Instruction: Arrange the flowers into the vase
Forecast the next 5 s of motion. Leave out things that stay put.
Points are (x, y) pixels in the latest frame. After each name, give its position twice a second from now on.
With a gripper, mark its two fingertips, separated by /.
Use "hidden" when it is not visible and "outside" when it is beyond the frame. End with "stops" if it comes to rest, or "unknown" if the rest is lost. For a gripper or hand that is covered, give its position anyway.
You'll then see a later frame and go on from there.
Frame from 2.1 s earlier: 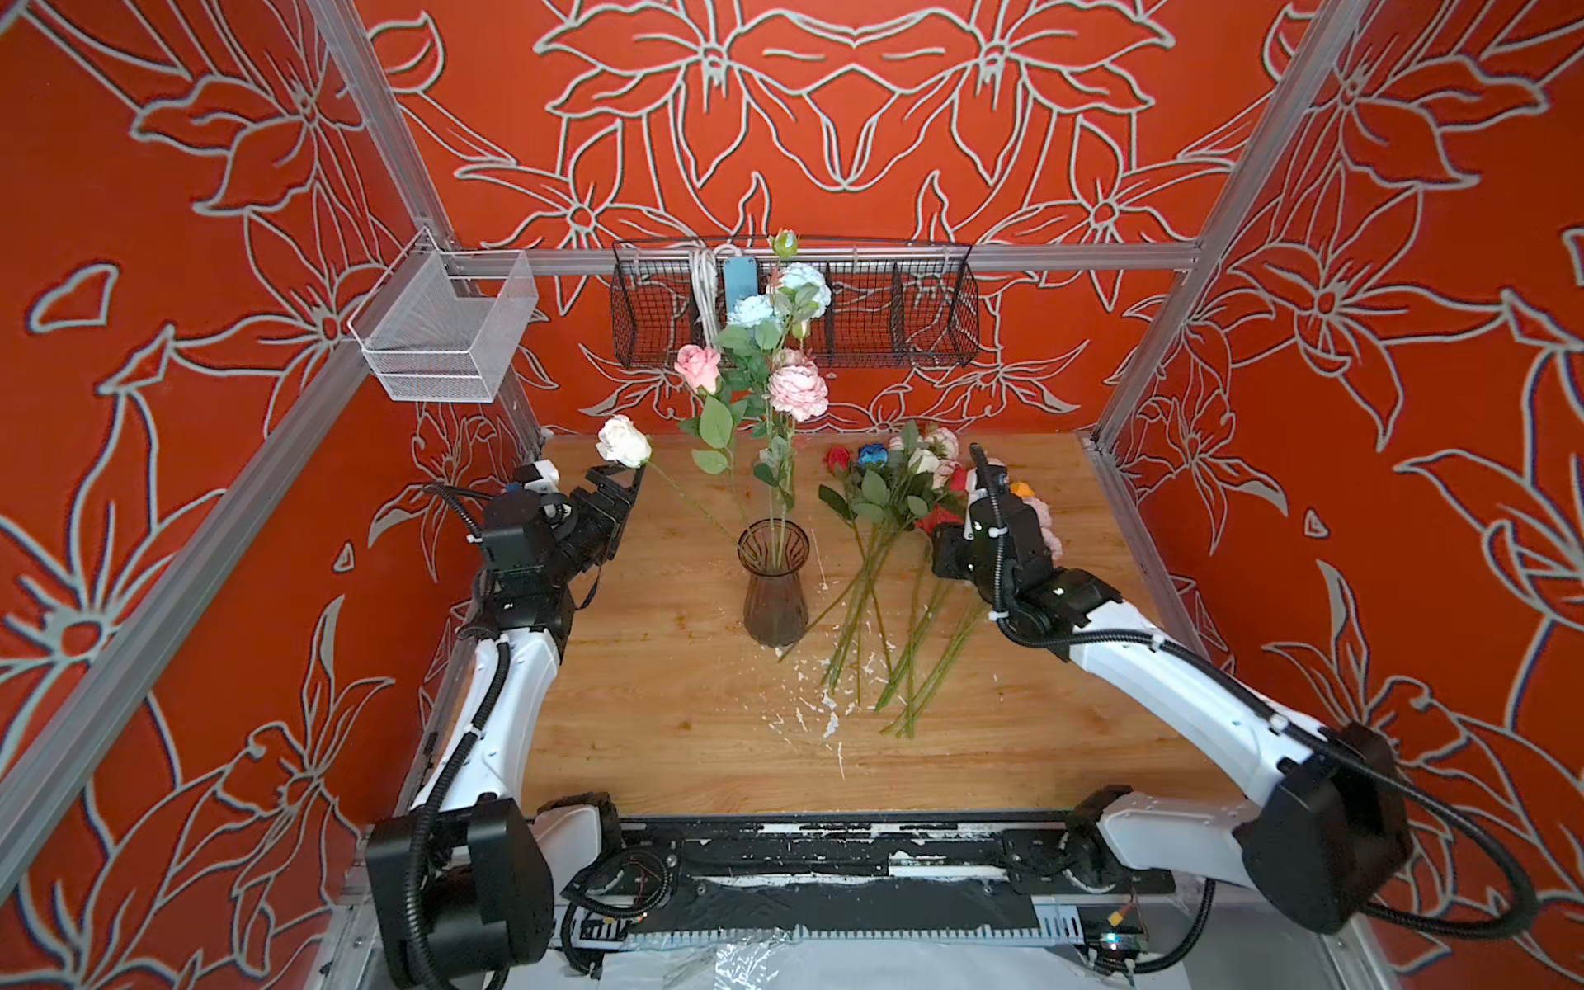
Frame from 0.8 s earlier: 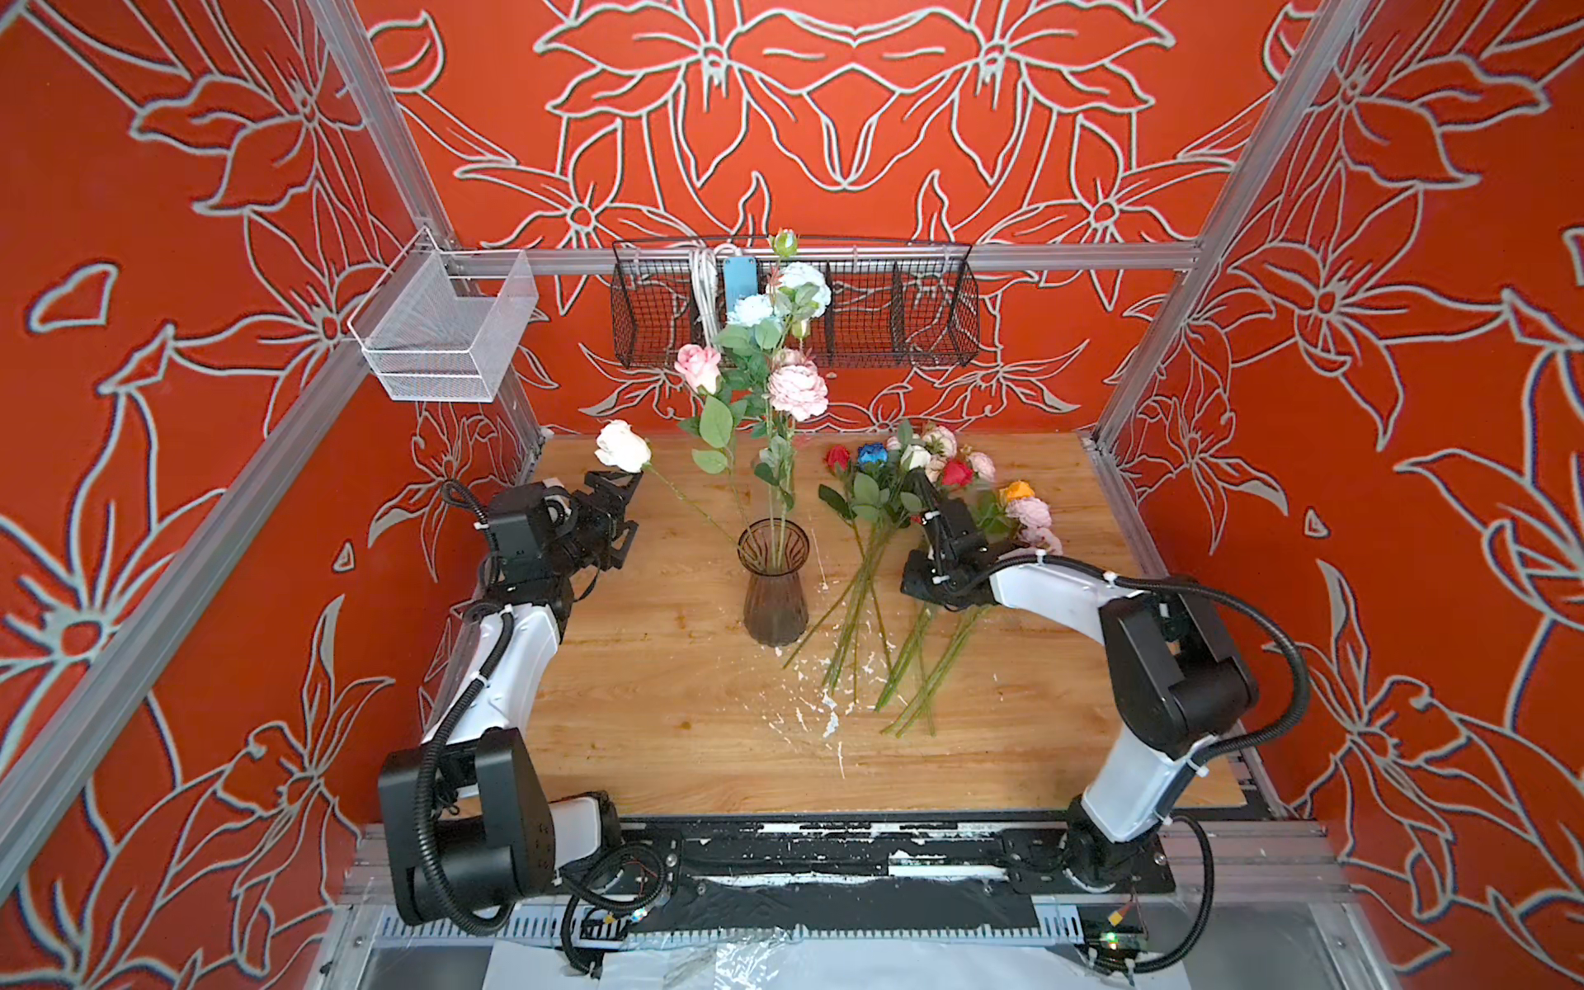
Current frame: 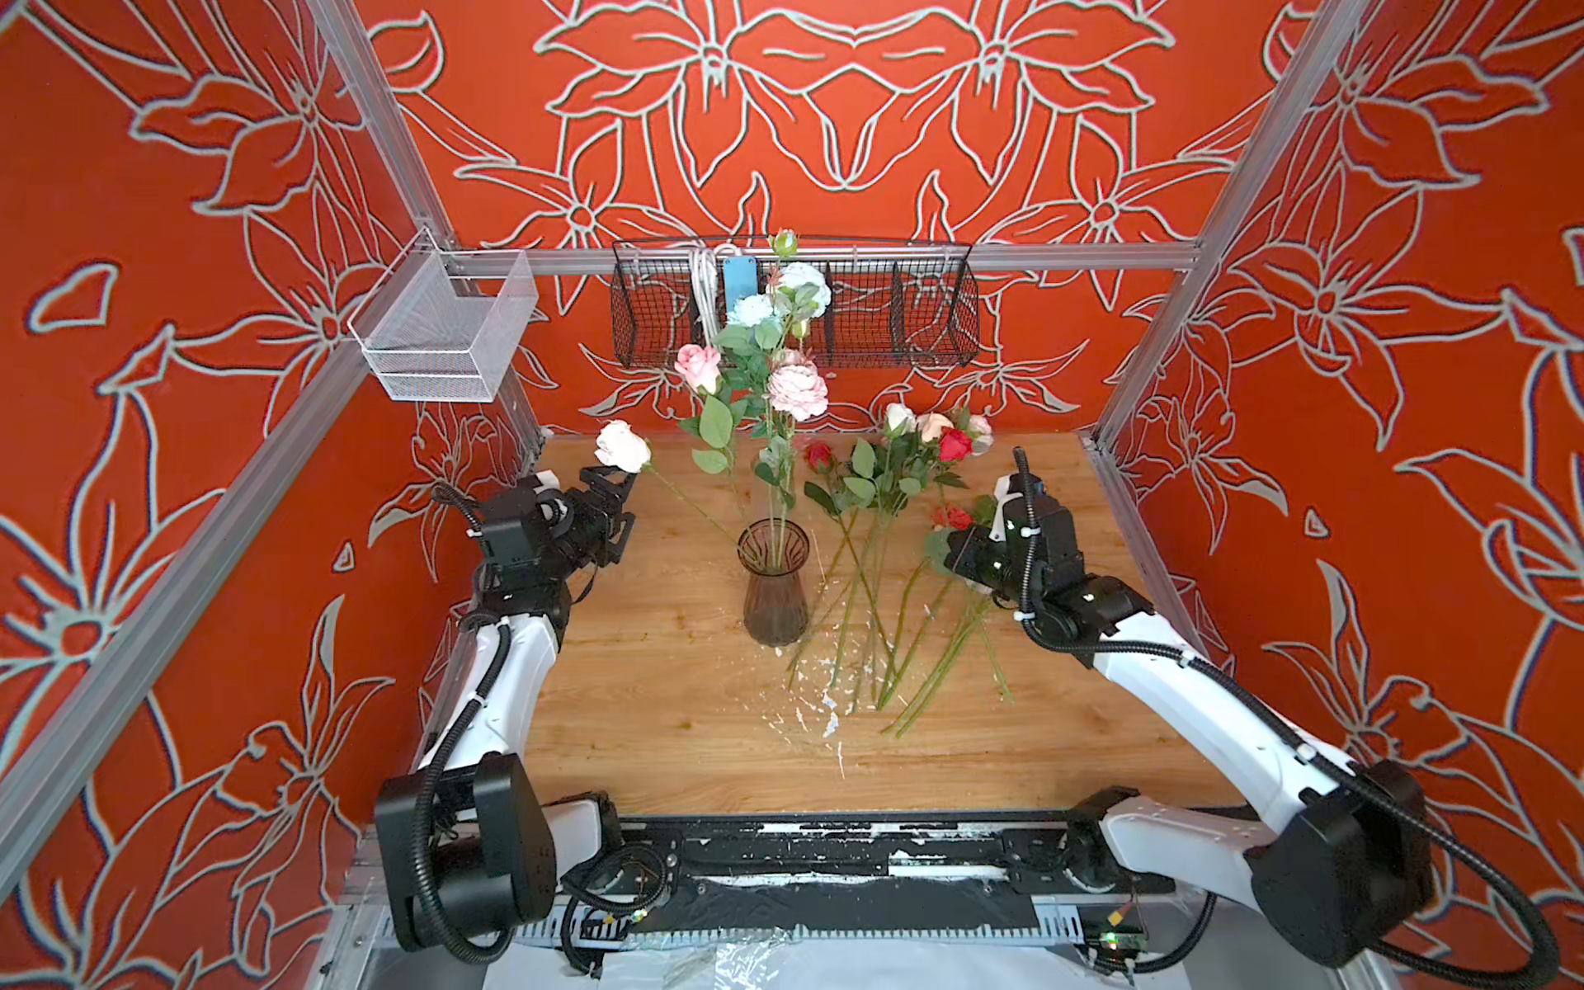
red rose: (908, 540) (909, 549) (910, 559) (911, 564) (911, 564) (916, 567) (931, 540) (937, 462) (913, 359) (837, 361) (789, 468)
white rose with leaves: (874, 512) (871, 530) (868, 548) stops
peach rose: (879, 515) (872, 535) (865, 555) stops
pale pink flower spray: (953, 512) (942, 530) (932, 548) stops
robot's left gripper: (632, 513)/(637, 467) (632, 514)/(637, 467) (632, 514)/(636, 467) (632, 514)/(636, 467) (632, 513)/(636, 466) (631, 512)/(634, 465) (630, 511)/(634, 465) (634, 505)/(650, 463) (639, 604)/(663, 567) (646, 628)/(669, 588) (650, 615)/(671, 573)
robot's right gripper: (950, 535)/(951, 535) (918, 585)/(942, 594) (911, 551)/(929, 557) (881, 570)/(895, 576) (869, 568)/(881, 574) (892, 560)/(892, 560) (914, 529)/(915, 529) (929, 461)/(930, 462) (863, 340)/(864, 340) (760, 377)/(761, 376) (741, 458)/(761, 447)

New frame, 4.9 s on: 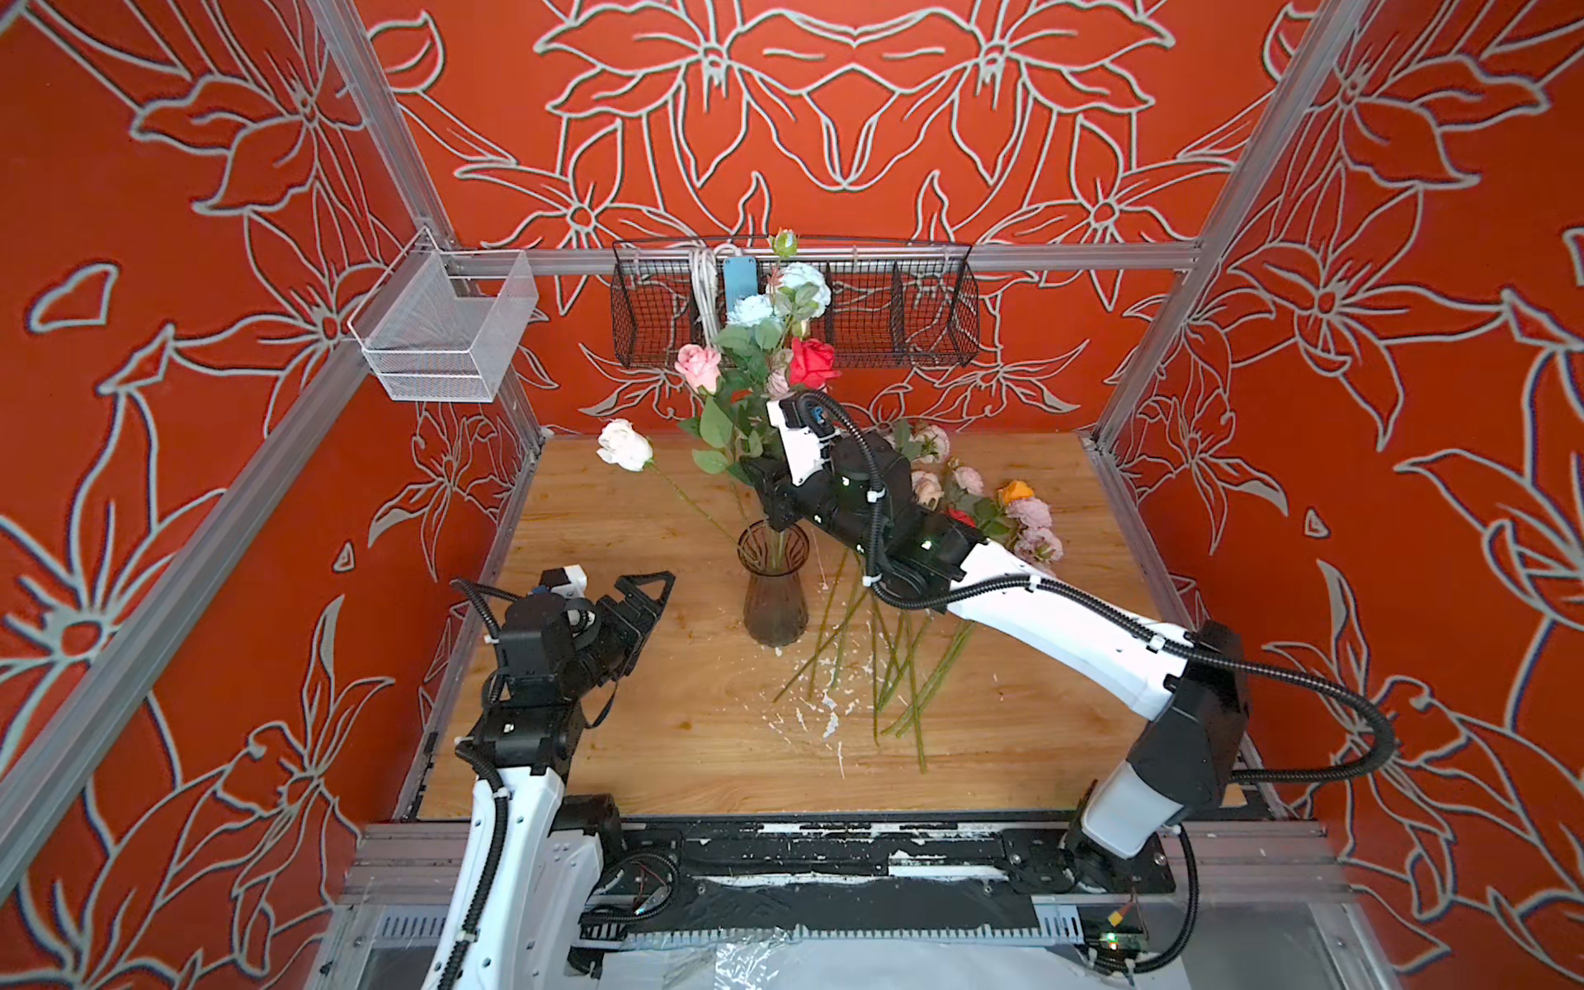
white rose with leaves: (866, 559) (866, 559) (866, 559) (866, 559) (866, 559) (866, 559) (866, 559) (866, 540) (832, 572) (841, 609) (841, 609)
peach rose: (864, 567) (864, 567) (864, 567) (864, 567) (864, 567) (864, 567) (868, 567) (906, 554) (931, 549) (943, 609) (943, 609)
pale pink flower spray: (926, 559) (926, 559) (926, 559) (926, 559) (926, 559) (926, 559) (928, 557) (943, 537) (960, 520) (948, 581) (948, 582)
robot's left gripper: (651, 620)/(672, 578) (650, 603)/(670, 561) (668, 593)/(685, 549) (695, 648)/(715, 601) (711, 656)/(734, 609) (713, 652)/(737, 606) (714, 652)/(737, 606) (713, 639)/(737, 594) stops
robot's right gripper: (739, 458)/(755, 449) (756, 468)/(786, 451) (846, 504)/(880, 486) (921, 581)/(938, 582) (903, 592)/(914, 594) (908, 596)/(915, 597) (912, 597)/(919, 600) (926, 570)/(928, 571) (942, 565)/(944, 566) (935, 588)/(953, 592) (840, 574)/(854, 575)

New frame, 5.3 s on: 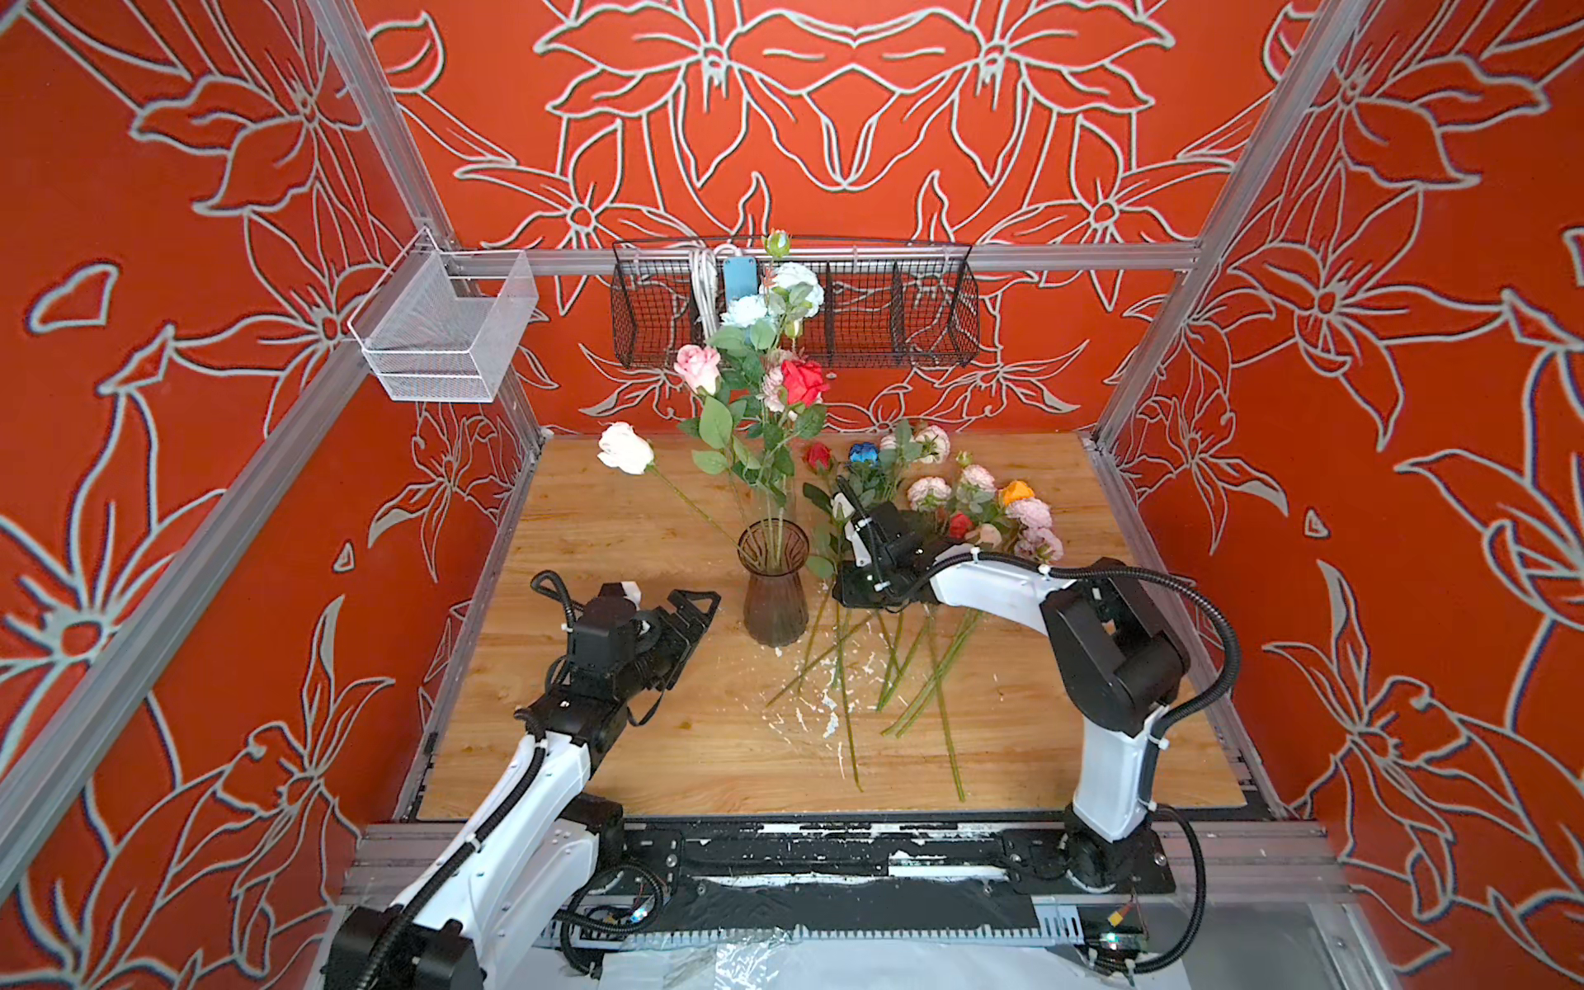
white rose with leaves: (841, 609) (846, 602) (881, 561) (910, 511) (903, 429) (881, 338) (833, 335) (798, 457) (809, 479) stops
robot's left gripper: (693, 641)/(719, 598) (688, 645)/(714, 602) (687, 635)/(713, 592) (681, 588)/(709, 548) (625, 621)/(638, 577) (640, 629)/(651, 580) (649, 626)/(660, 581) (655, 625)/(670, 581) (665, 621)/(680, 575) (680, 620)/(696, 571) (706, 649)/(725, 599)
robot's right gripper: (832, 593)/(843, 594) (835, 593)/(836, 593) (854, 567)/(854, 567) (912, 531)/(913, 531) (901, 444)/(902, 444) (859, 368)/(860, 367) (803, 360)/(804, 360) (763, 484)/(789, 469) (807, 501)/(847, 481) (894, 530)/(921, 521) (918, 581)/(946, 590)

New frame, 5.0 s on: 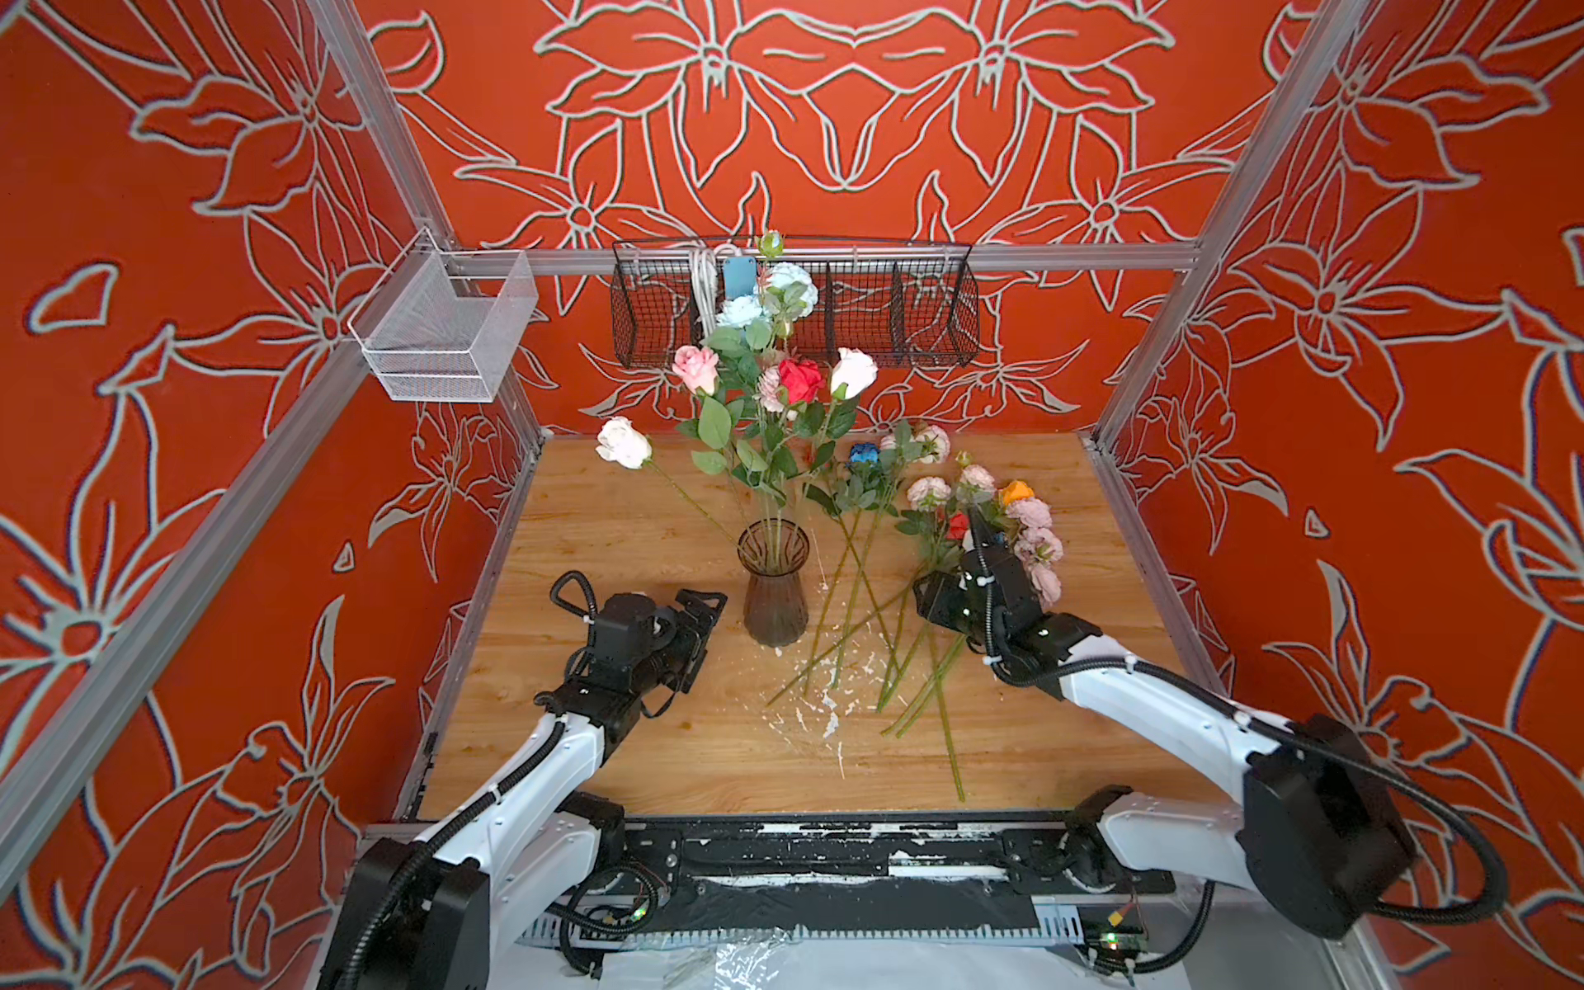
peach rose: (943, 609) (941, 606) (936, 604) (936, 602) (936, 601) (936, 601) (953, 558) (978, 454) (931, 342) (849, 397) (781, 477)
robot's left gripper: (706, 648)/(725, 598) (698, 646)/(716, 599) (690, 645)/(707, 598) (689, 646)/(707, 599) (689, 644)/(706, 598) (685, 648)/(703, 601) (685, 648)/(703, 602) (680, 621)/(697, 577) (655, 600)/(672, 562) (662, 613)/(679, 572) (667, 617)/(686, 574)
robot's right gripper: (917, 581)/(945, 592) (911, 579)/(924, 595) (911, 579)/(912, 581) (917, 563)/(918, 565) (913, 575)/(924, 590) (916, 573)/(917, 574) (944, 527)/(945, 528) (968, 452)/(969, 452) (912, 346)/(913, 346) (845, 343)/(847, 342) (781, 474)/(800, 464)

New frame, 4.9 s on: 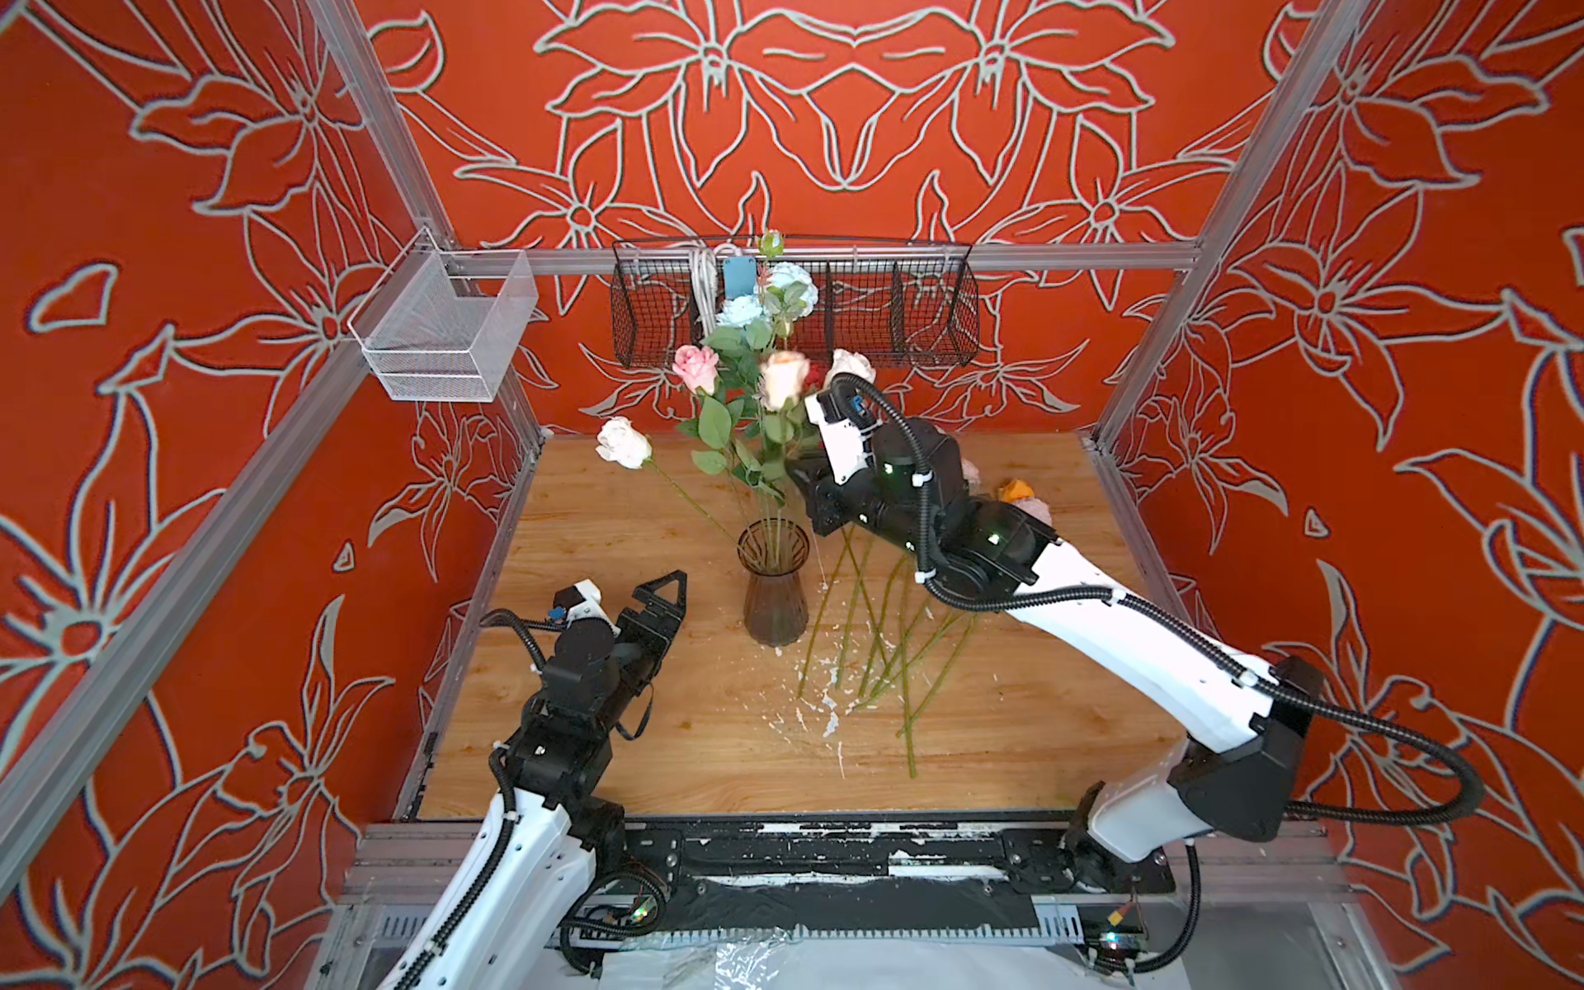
robot's left gripper: (665, 617)/(683, 575) (670, 616)/(689, 574) (675, 620)/(693, 574) (686, 651)/(700, 595) (698, 666)/(712, 608) (701, 660)/(718, 605) (683, 663)/(700, 611) (672, 664)/(688, 613) stops
robot's right gripper: (785, 460)/(798, 454) (801, 488)/(829, 473) (872, 522)/(903, 506) (940, 609)/(977, 607) (950, 578)/(968, 582) (875, 543)/(891, 547) (861, 533)/(880, 538) (859, 526)/(873, 530) (847, 514)/(864, 519) (860, 524)/(860, 524) (860, 520)/(860, 520)

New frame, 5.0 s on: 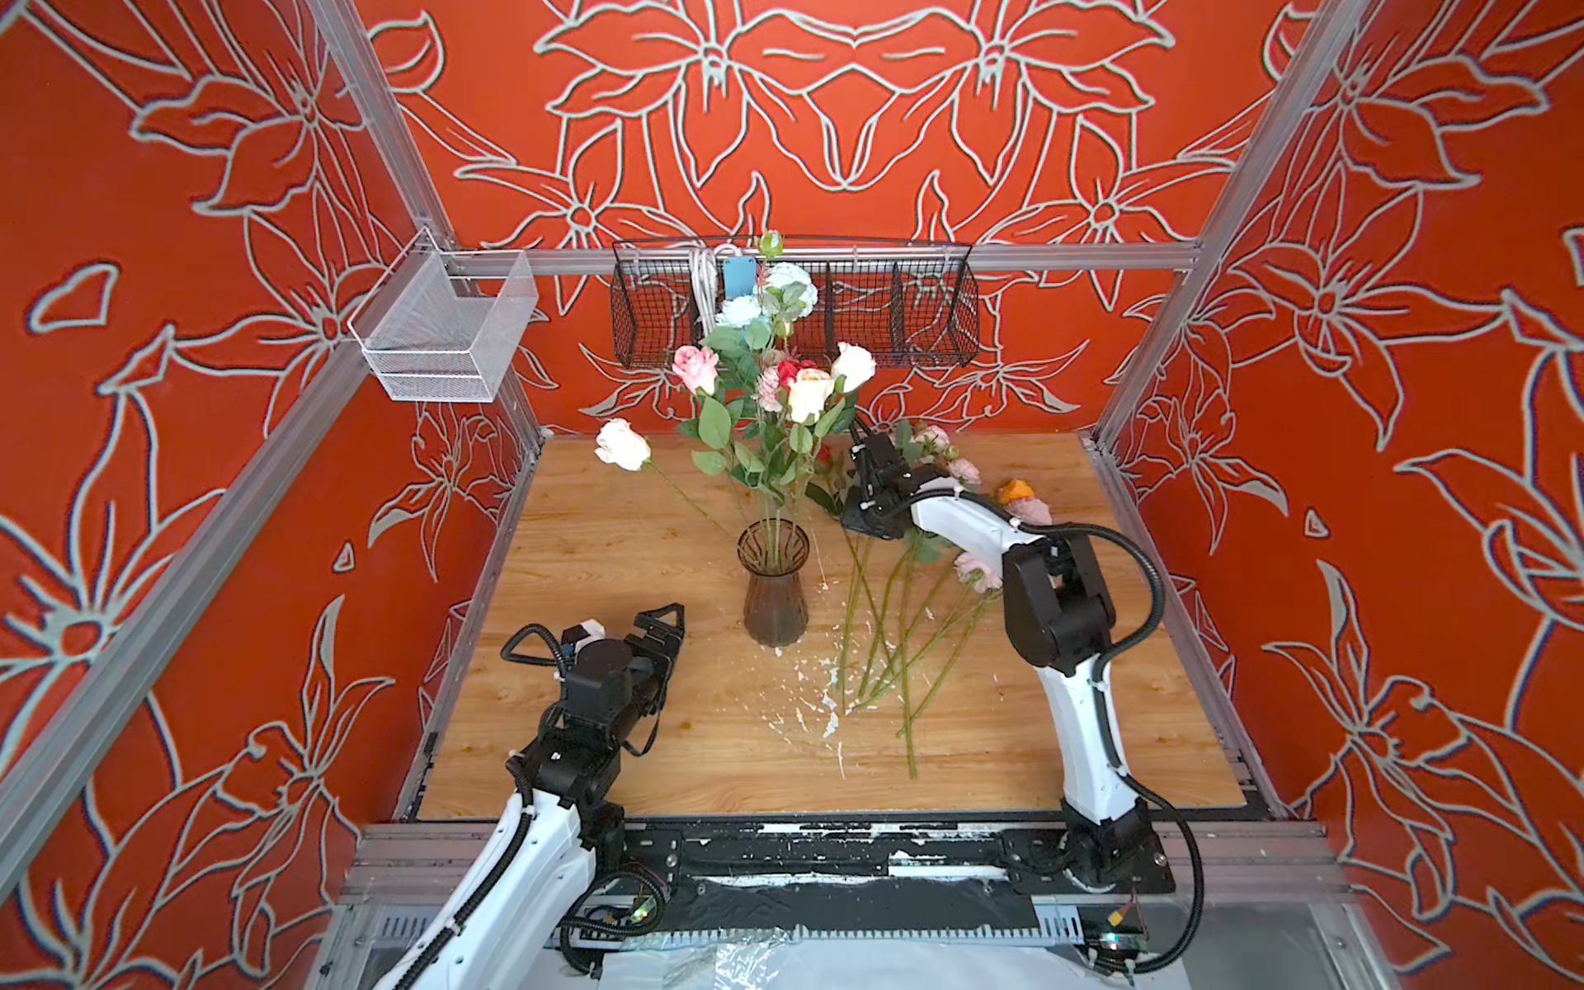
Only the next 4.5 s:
blue rose: (861, 544) (888, 559) (937, 557) (915, 396) (838, 294) (784, 385) (779, 471) (762, 483) stops
robot's left gripper: (666, 657)/(680, 608) (667, 642)/(680, 593) (689, 643)/(703, 593) (706, 624)/(719, 575) (685, 627)/(697, 581) (683, 640)/(696, 594) (684, 642)/(697, 595) (686, 647)/(700, 599) (688, 612)/(708, 568) (669, 623)/(703, 587)
robot's right gripper: (860, 520)/(860, 520) (883, 539)/(883, 540) (937, 565)/(937, 565) (894, 427)/(895, 427) (804, 331)/(805, 331) (769, 402)/(769, 402) (753, 475)/(778, 460) (767, 505)/(802, 483) (850, 545)/(881, 527) (858, 620)/(861, 620)

